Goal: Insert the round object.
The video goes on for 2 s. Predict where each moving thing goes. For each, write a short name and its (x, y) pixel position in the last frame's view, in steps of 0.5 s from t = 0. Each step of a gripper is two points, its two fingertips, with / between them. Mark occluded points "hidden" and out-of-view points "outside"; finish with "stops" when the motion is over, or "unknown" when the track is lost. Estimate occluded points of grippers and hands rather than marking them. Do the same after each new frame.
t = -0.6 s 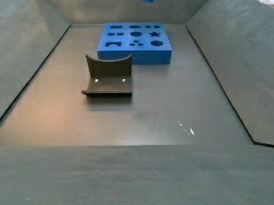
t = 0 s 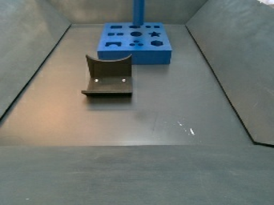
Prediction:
blue round peg: (138, 12) (140, 15) (138, 17) (136, 18) (136, 21)
robot gripper: outside outside outside (128, 5)/(143, 5) (129, 13)/(144, 13)

